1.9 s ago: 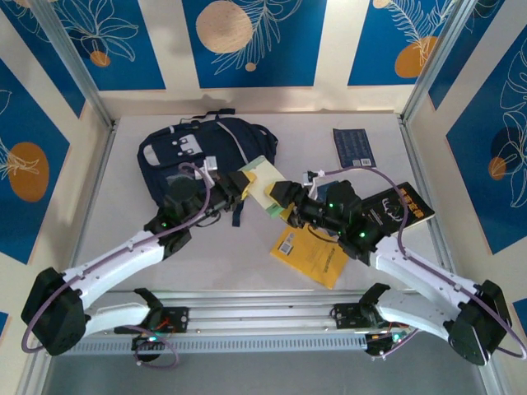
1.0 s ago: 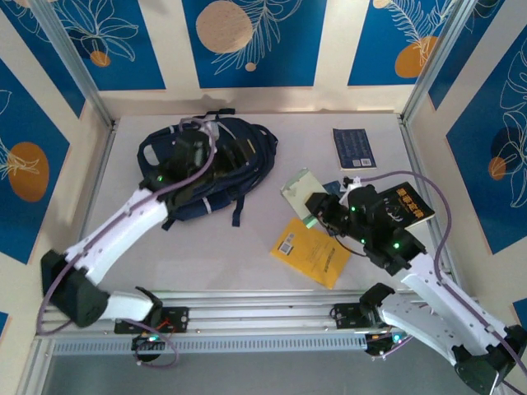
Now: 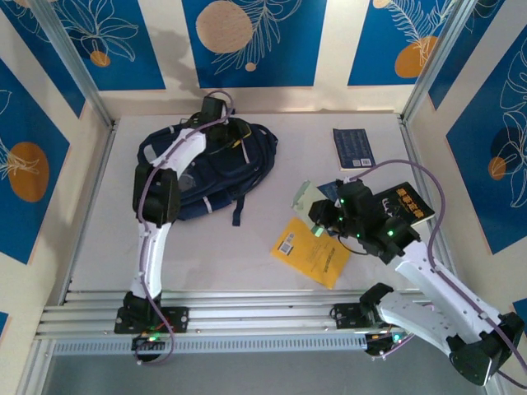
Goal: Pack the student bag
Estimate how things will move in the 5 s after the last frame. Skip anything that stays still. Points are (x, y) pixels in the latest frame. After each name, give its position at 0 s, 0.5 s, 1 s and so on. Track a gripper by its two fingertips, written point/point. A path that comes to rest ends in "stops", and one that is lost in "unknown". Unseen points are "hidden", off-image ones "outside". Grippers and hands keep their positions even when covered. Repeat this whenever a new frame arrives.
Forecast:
navy backpack: (207, 169) (207, 169) (211, 167) (229, 167) (239, 178) (240, 177) (242, 176) (232, 175) (212, 174) (206, 178) (206, 179)
pale green notebook: (315, 208) (315, 205) (321, 196) (334, 186) (317, 184) hidden hidden hidden hidden hidden hidden
yellow book: (310, 253) (310, 253) (310, 253) (310, 253) (310, 253) (310, 253) (310, 253) (310, 253) (310, 253) (310, 253) (286, 242)
robot's left gripper: (242, 139)/(249, 134) (240, 144)/(246, 139) (245, 141)/(245, 141) (241, 132)/(241, 132) (241, 149)/(241, 149) (247, 146)/(247, 146) (243, 142)/(243, 142) (226, 139)/(226, 139) (211, 133)/(214, 132) (230, 168)/(244, 165) (237, 209)/(250, 208)
robot's right gripper: (313, 209)/(317, 211) (313, 206)/(317, 208) (318, 196)/(323, 198) (338, 187)/(343, 188) (307, 187)/(310, 189) (269, 186)/(272, 189) (222, 177)/(233, 184) (235, 165)/(255, 175) (286, 191)/(312, 201) (333, 242)/(358, 262) (297, 249)/(319, 266)

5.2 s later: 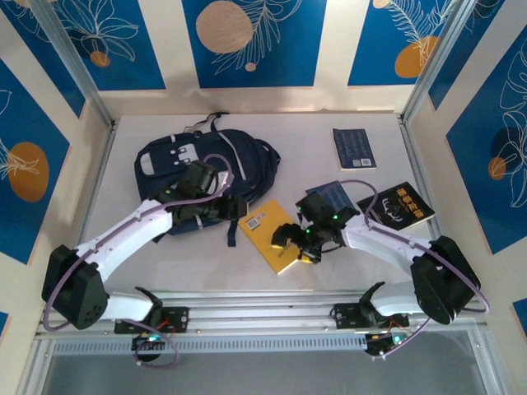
yellow book: (274, 236) (274, 234) (272, 235) (269, 236) (270, 236) (277, 233) (284, 229) (287, 226) (290, 223) (290, 220) (289, 216)
robot's left gripper: (232, 212)/(246, 211) (236, 236)/(247, 232) (243, 239)/(251, 235) (243, 241)/(251, 238) (246, 243)/(253, 240) (244, 236)/(257, 232) (251, 234)/(263, 224) (265, 231)/(271, 223) (271, 219)/(271, 218) (273, 207)/(273, 206) (270, 202)/(270, 201)
robot's right gripper: (276, 245)/(299, 256) (286, 221)/(310, 227) (278, 226)/(294, 230) (278, 234)/(290, 237) (277, 235)/(281, 237) (291, 228)/(292, 229) (292, 224)/(293, 225) (292, 225)/(293, 226) (295, 226)/(299, 233) (293, 221)/(308, 240) (292, 204)/(297, 224)

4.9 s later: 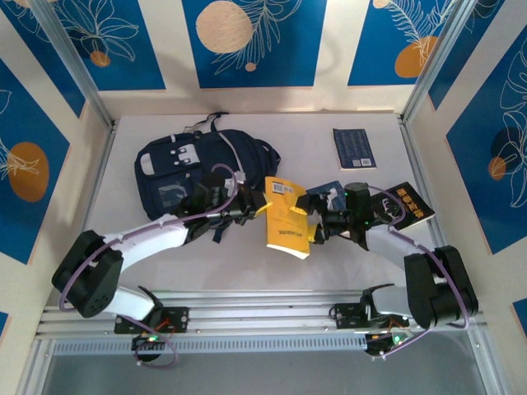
yellow book: (288, 217) (291, 211) (291, 210) (277, 189) (262, 168) (263, 165) (266, 164) (285, 176) (312, 192) (319, 203) (319, 209)
robot's left gripper: (270, 204)/(271, 203) (270, 203)/(274, 197) (280, 201)/(281, 199) (261, 175)/(262, 173) (248, 164)/(248, 162) (254, 165)/(255, 162) (252, 165)/(252, 162) (248, 181)/(254, 169) (232, 163)/(245, 153) (234, 153)/(246, 147) (232, 158)/(243, 151)
robot's right gripper: (290, 207)/(297, 228) (296, 204)/(298, 212) (295, 206)/(298, 212) (306, 199)/(317, 219) (295, 188)/(297, 209) (281, 173)/(282, 195) (282, 164)/(283, 171) (299, 175)/(301, 178) (326, 195)/(328, 198) (331, 204)/(334, 206) (330, 209)/(332, 211)

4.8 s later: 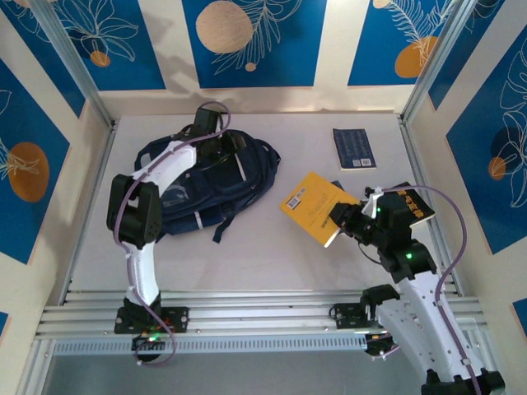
navy backpack: (206, 179) (206, 179) (206, 179) (208, 179) (222, 186) (234, 196) (242, 201) (241, 199) (223, 193) (238, 195) (244, 195)
yellow book: (319, 208) (319, 210) (318, 212) (323, 218) (333, 211) (311, 214) (289, 219) (264, 209) hidden (274, 204) (268, 204)
robot's left gripper: (230, 154)/(241, 147) (236, 155)/(245, 149) (237, 153)/(243, 148) (240, 152)/(240, 152) (249, 159)/(249, 159) (234, 156)/(234, 156) (238, 161)/(238, 161) (240, 159)/(240, 159) (237, 159)/(237, 159) (240, 157)/(240, 157) (246, 156)/(246, 156)
robot's right gripper: (330, 208)/(333, 211) (330, 210)/(332, 212) (329, 212)/(331, 214) (333, 216)/(335, 219) (341, 212)/(344, 214) (326, 212)/(328, 213) (303, 216)/(305, 218) (281, 207)/(283, 209) (236, 193)/(239, 195) (277, 198)/(281, 200) (287, 203)/(290, 204)

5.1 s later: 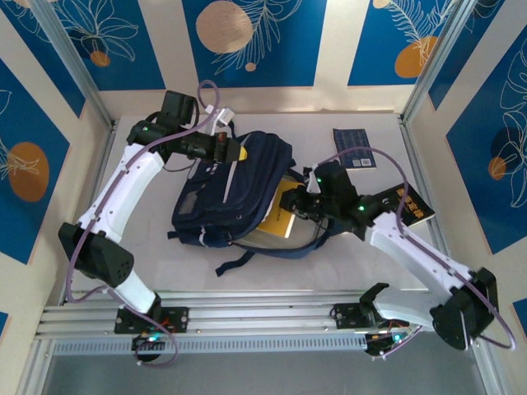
navy backpack: (244, 195) (243, 194) (234, 188) (231, 190) (191, 195) (186, 194) (181, 193) stops
blue book with white text: (334, 208) (334, 208) (334, 208) (334, 208) (334, 208) (332, 211) (329, 213) (321, 218) (311, 224) (301, 230) (300, 227)
robot's left gripper: (246, 156)/(246, 156) (247, 155)/(247, 155) (236, 152)/(236, 152) (219, 154)/(219, 154) (200, 166)/(200, 166) (193, 160)/(205, 157) (227, 175)/(239, 174) (264, 217)/(276, 214) (276, 222)/(287, 217) (284, 223)/(294, 219) (294, 225)/(296, 224)
robot's right gripper: (279, 201)/(282, 203) (232, 187)/(236, 189) (223, 184)/(245, 191) (257, 184)/(280, 189) (321, 174)/(344, 188) (330, 171)/(353, 184) (320, 185)/(342, 197) (316, 204)/(338, 218) (300, 217)/(321, 231) stops

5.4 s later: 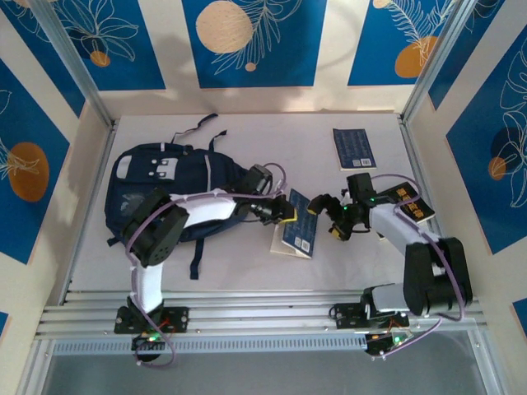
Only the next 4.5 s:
blue book with white text: (299, 225) (304, 210) (306, 208) (307, 205) (306, 203) (304, 204) (296, 191) (283, 172) (282, 173) (296, 180)
robot's left gripper: (295, 219)/(296, 218) (298, 203)/(298, 202) (298, 204)/(299, 204) (282, 208)/(292, 202) (286, 205)/(294, 196) (295, 191)/(296, 190) (286, 183)/(286, 181) (268, 165)/(268, 163) (268, 167)/(268, 165) (268, 179)/(269, 172)
robot's right gripper: (311, 211)/(329, 229) (310, 206)/(317, 226) (311, 204)/(313, 212) (314, 207)/(314, 208) (311, 202)/(311, 203) (310, 204)/(310, 205) (318, 193)/(325, 208) (310, 196)/(314, 211) (294, 187)/(297, 197) (297, 189)/(298, 190)

